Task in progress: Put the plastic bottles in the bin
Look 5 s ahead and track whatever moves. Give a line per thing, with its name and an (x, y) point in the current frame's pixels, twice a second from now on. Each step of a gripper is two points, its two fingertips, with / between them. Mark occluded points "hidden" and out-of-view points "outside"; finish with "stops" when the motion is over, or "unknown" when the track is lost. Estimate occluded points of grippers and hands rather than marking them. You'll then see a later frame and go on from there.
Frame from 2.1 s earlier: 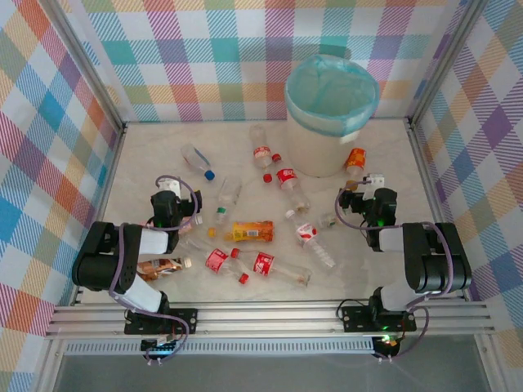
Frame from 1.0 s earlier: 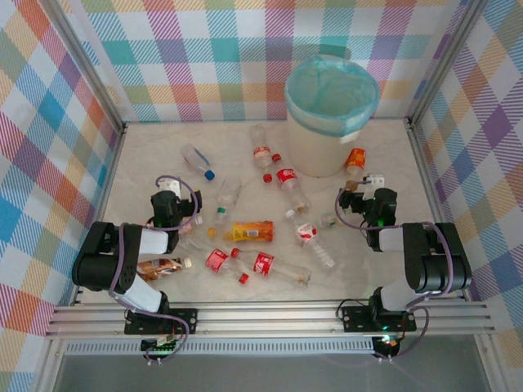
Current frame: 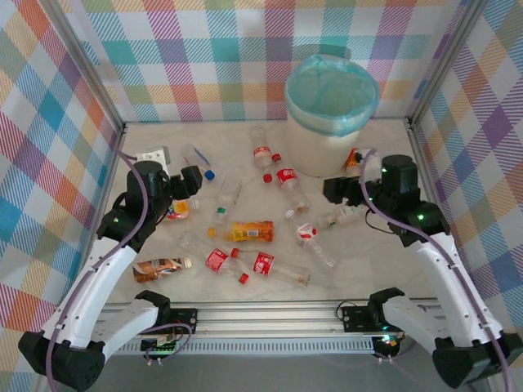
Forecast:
long red-label cola bottle: (274, 267) (274, 267) (274, 267) (274, 267) (274, 266) (274, 238) (276, 167) (293, 115) (309, 62) (312, 62) (310, 80)
robot's left gripper: (168, 175)/(194, 170) (173, 202)/(199, 197) (181, 229)/(206, 222) (180, 232)/(204, 224) (179, 231)/(204, 224) (172, 206)/(198, 198) (182, 134)/(205, 125) (215, 87)/(237, 81) (240, 71)/(261, 68) (258, 85)/(277, 83) (259, 92)/(277, 89)
robot's right gripper: (325, 182)/(346, 179) (273, 251)/(288, 232) (262, 274)/(274, 251) (258, 277)/(270, 254) (260, 277)/(270, 255) (258, 260)/(265, 244) (270, 141)/(285, 128) (276, 62)/(293, 55) (303, 40)/(321, 36) (300, 66)/(317, 64) (295, 70)/(317, 68)

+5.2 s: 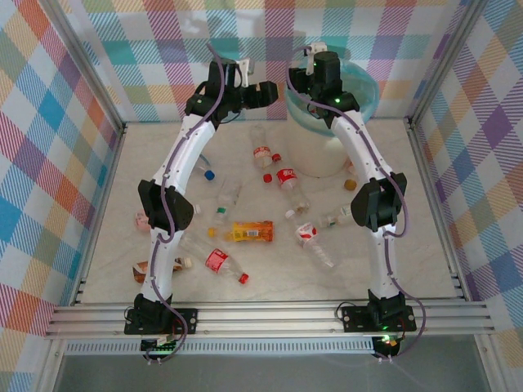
long red-label cola bottle: (309, 88) (308, 93) (308, 99) (307, 103) (307, 103) (307, 103) (307, 103) (307, 103) (307, 103) (307, 103) hidden
wide red-label cola bottle: (211, 257) (211, 257) (211, 257) (211, 257) (211, 257) (211, 258) (211, 258) (211, 251) (216, 225) (230, 179) (239, 158)
robot's left gripper: (257, 95)/(276, 92) (238, 107)/(260, 106) (183, 178)/(208, 195) (195, 223)/(195, 254) (211, 236)/(204, 264) (213, 242)/(205, 264) (213, 246)/(205, 264) (210, 246)/(204, 260) (214, 218)/(214, 235) (230, 162)/(242, 174) (235, 158)/(247, 168)
robot's right gripper: (293, 71)/(316, 68) (287, 63)/(310, 60) (245, 137)/(263, 125) (263, 185)/(278, 173) (271, 206)/(285, 195) (274, 207)/(289, 196) (275, 208)/(292, 197) (279, 207)/(296, 195) (282, 186)/(299, 173) (274, 137)/(294, 119) (253, 126)/(271, 118)

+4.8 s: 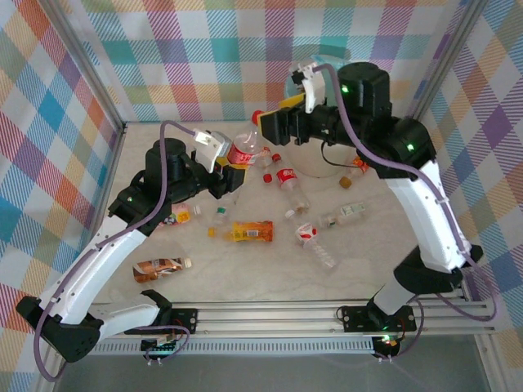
wide red-label cola bottle: (239, 158) (239, 159) (242, 160) (246, 156) (271, 114) (310, 75) (315, 90) hidden hidden hidden hidden
robot's left gripper: (234, 157)/(246, 167) (236, 159)/(248, 168) (238, 161)/(250, 171) (233, 156)/(253, 173) (208, 147)/(237, 166) (201, 153)/(232, 168) (189, 162)/(222, 174) (188, 164)/(221, 176) (184, 167)/(218, 177) (169, 169)/(205, 177) (182, 179)/(210, 184)
robot's right gripper: (259, 119)/(280, 106) (252, 130)/(266, 124) (252, 131)/(266, 125) (254, 128)/(262, 125) (288, 75)/(299, 70) (306, 43)/(317, 38) (311, 80)/(321, 77) (318, 105)/(327, 104) (312, 97)/(333, 94) (285, 87)/(310, 79) (271, 155)/(290, 145)

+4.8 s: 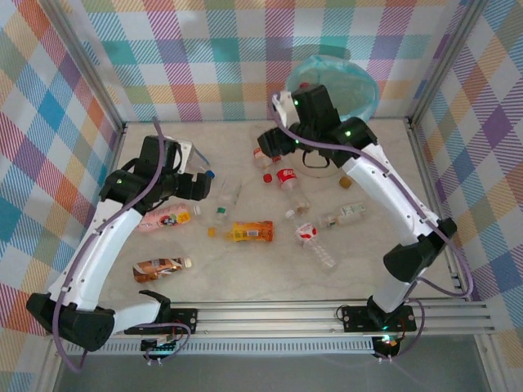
clear bottle with green neck band: (227, 197) (227, 197) (227, 197) (226, 196) (226, 192) (231, 171) (246, 177) (247, 178) (250, 170) (268, 123) (293, 93)
robot's left gripper: (171, 175)/(203, 182) (202, 189)/(226, 187) (212, 191)/(236, 190) (215, 196)/(236, 198) (220, 195)/(235, 197) (219, 158)/(234, 163) (238, 167)/(249, 179) (239, 168)/(250, 180) (238, 168)/(251, 181) (227, 160)/(247, 179) (225, 160)/(246, 178)
robot's right gripper: (264, 140)/(284, 129) (287, 169)/(306, 159) (290, 180)/(310, 171) (290, 181)/(311, 172) (290, 181)/(310, 171) (271, 150)/(296, 139) (246, 152)/(267, 146) (240, 161)/(258, 156) (240, 162)/(253, 159) (252, 132)/(266, 124) (289, 66)/(310, 57)

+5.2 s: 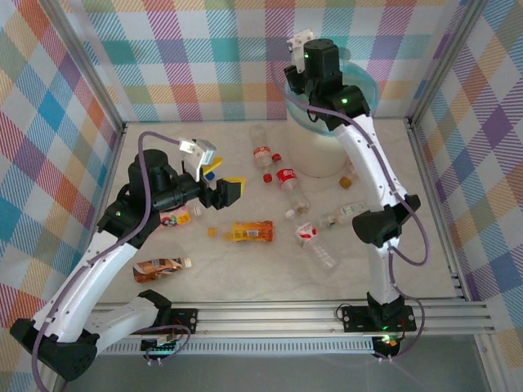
robot's left gripper: (223, 161)/(244, 180) (223, 164)/(244, 183) (226, 164)/(247, 182) (223, 164)/(245, 178) (212, 162)/(237, 171) (196, 184)/(223, 179) (196, 231)/(222, 219) (201, 242)/(216, 220) (161, 250)/(173, 226) (147, 253)/(162, 230) (140, 250)/(158, 228)
robot's right gripper: (294, 67)/(313, 59) (308, 80)/(326, 75) (321, 95)/(344, 92) (317, 82)/(342, 83) (312, 58)/(339, 60) (269, 96)/(296, 87) (267, 179)/(285, 164) (254, 207)/(267, 187) (224, 238)/(232, 213) (227, 245)/(235, 219) (227, 240)/(232, 220)

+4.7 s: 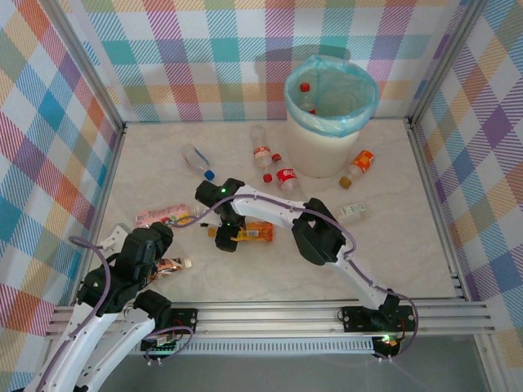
orange bottle with yellow cap: (244, 232) (244, 230) (239, 204) (261, 137) (297, 83) (309, 76) (310, 95) hidden hidden hidden hidden
robot's left gripper: (145, 252)/(161, 229) (137, 247)/(156, 225) (130, 229)/(154, 210) (142, 137)/(172, 123) (215, 95)/(240, 87) (238, 122)/(261, 115) (235, 132)/(258, 125) (234, 131)/(257, 124) (227, 136)/(251, 130) (205, 163)/(232, 158) (197, 200)/(223, 195)
robot's right gripper: (230, 246)/(236, 221) (227, 238)/(232, 220) (218, 224)/(223, 208) (237, 133)/(249, 119) (291, 42)/(310, 31) (295, 71)/(312, 66) (301, 88)/(320, 85) (304, 74)/(327, 72) (291, 70)/(314, 66) (259, 116)/(282, 101) (273, 198)/(289, 188)

